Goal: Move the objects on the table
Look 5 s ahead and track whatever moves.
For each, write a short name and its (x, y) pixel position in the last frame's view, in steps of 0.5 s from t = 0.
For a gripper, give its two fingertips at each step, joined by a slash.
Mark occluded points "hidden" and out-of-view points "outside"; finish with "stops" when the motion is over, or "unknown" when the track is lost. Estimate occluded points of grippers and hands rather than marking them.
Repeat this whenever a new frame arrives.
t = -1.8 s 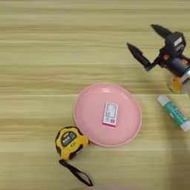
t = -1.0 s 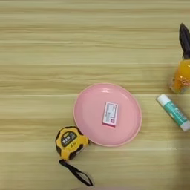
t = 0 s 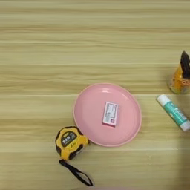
orange juice bottle: (186, 74) (186, 74) (186, 74) (185, 71) (179, 55) (151, 45) (131, 48) (123, 50) (118, 53) (117, 55) (117, 56)
black robot gripper: (184, 51)/(189, 47) (187, 50)/(189, 47) (189, 49)/(189, 47) (188, 46)/(189, 44) (181, 29)/(189, 27) (147, 20)/(159, 16) (124, 25)/(134, 21) (116, 29)/(126, 25) (111, 32)/(120, 28) (109, 31)/(120, 27) (107, 30)/(120, 26)

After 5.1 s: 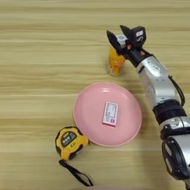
green and white glue stick: (175, 113) (175, 113) (175, 113) (175, 113) (175, 113) (175, 113) (175, 113) (174, 113) (172, 113) (169, 107) (162, 82)
black robot gripper: (107, 30)/(120, 25) (103, 28)/(124, 21) (109, 11)/(135, 7) (127, 21)/(152, 15) (149, 57)/(170, 39) (159, 92)/(175, 71) (162, 113)/(175, 93) (162, 119)/(173, 102) (163, 118)/(172, 106) (163, 109)/(169, 100) (156, 84)/(163, 76)

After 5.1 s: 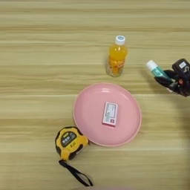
green and white glue stick: (161, 76) (149, 74) (145, 77) stops
black robot gripper: (154, 78)/(162, 71) (144, 76)/(151, 70) (140, 78)/(147, 73) (136, 80)/(146, 73) (131, 65)/(146, 54) (130, 42)/(150, 26) (122, 42)/(139, 17) (107, 64)/(116, 31) (93, 94)/(94, 59) (86, 116)/(82, 83) (85, 136)/(76, 103)

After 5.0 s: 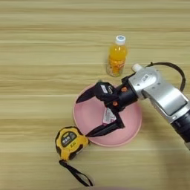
yellow and black tape measure: (71, 143) (71, 143) (71, 143) (71, 143) (71, 144) (68, 135) (70, 114) (93, 96) (98, 94) (94, 96) (91, 98)
black robot gripper: (85, 136)/(76, 103) (84, 147)/(72, 115) (86, 156)/(70, 124) (78, 156)/(64, 126) (73, 157)/(60, 130) (69, 149)/(59, 123) (66, 128)/(61, 102) (87, 107)/(87, 85) (92, 104)/(94, 84) (88, 106)/(90, 86) (85, 108)/(87, 88)

